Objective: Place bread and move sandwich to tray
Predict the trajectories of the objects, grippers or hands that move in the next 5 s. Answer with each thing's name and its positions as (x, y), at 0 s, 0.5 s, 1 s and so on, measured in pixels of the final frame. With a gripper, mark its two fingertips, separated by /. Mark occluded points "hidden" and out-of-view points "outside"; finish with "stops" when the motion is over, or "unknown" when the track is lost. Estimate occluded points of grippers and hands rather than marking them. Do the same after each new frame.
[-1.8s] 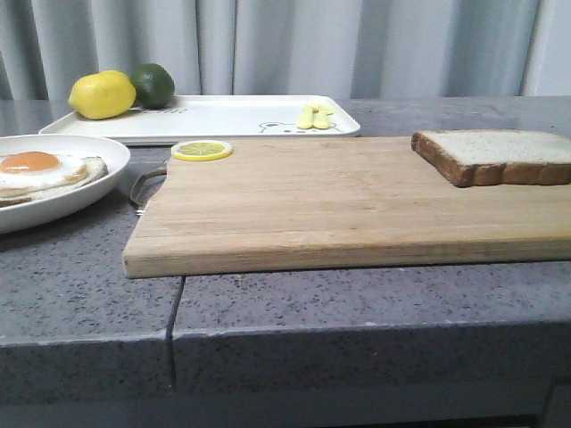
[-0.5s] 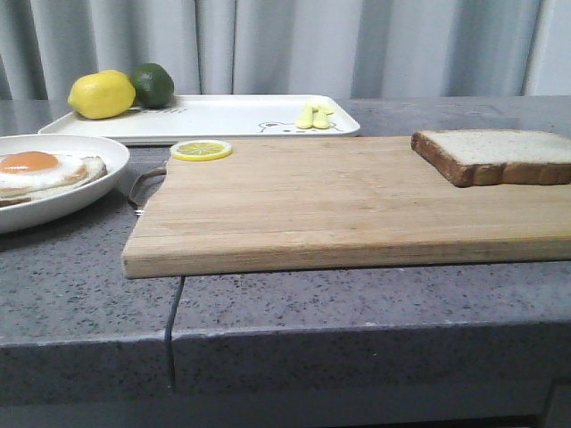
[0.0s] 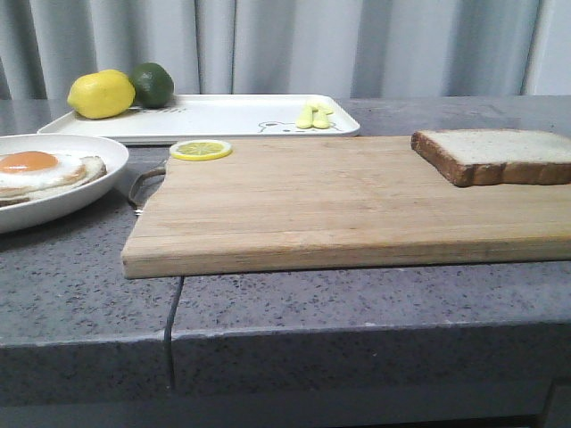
plain bread slice: (498, 157) (498, 157) (498, 157) (498, 157) (497, 156) (495, 156) (487, 143) (392, 106) (183, 87) (39, 114) (25, 139)
robot's right gripper: outside outside outside outside outside (549, 151)/outside (562, 155)/outside (477, 73)/(484, 82) (232, 53)/(240, 64) (87, 95)/(97, 106) (60, 112)/(83, 134)

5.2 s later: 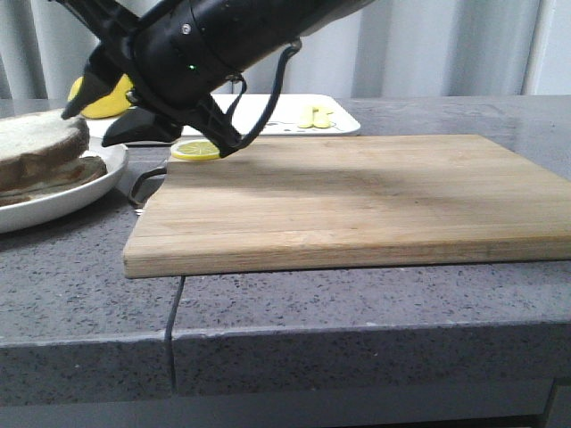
plain bread slice: (29, 149) (29, 149) (29, 149) (27, 149) (26, 149) (23, 150) (56, 73) (144, 47) (204, 50) (206, 69) (208, 89)
round white plate: (43, 181) (43, 181) (43, 181) (42, 181) (40, 181) (37, 181) (64, 103) (142, 71) (195, 69) (196, 88) (197, 107)
bread slice with fried egg: (37, 177) (37, 177) (37, 177) (36, 178) (35, 178) (32, 179) (60, 99) hidden hidden hidden hidden
robot's left gripper: outside outside outside outside outside outside outside (74, 63)/(76, 61) (136, 97)/(137, 95) (132, 114)/(133, 113) (131, 121)/(141, 111)
robot's right gripper: (68, 116)/(99, 141) (96, 47)/(130, 63) outside outside outside outside outside outside outside outside outside

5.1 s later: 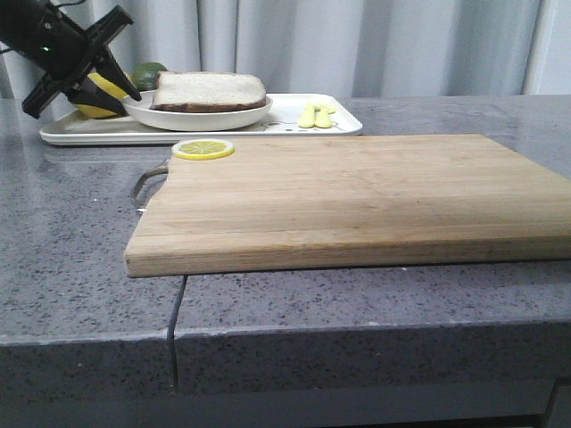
robot's left gripper: (132, 118)/(142, 107) (111, 69)/(112, 69) outside outside outside outside outside outside outside outside outside

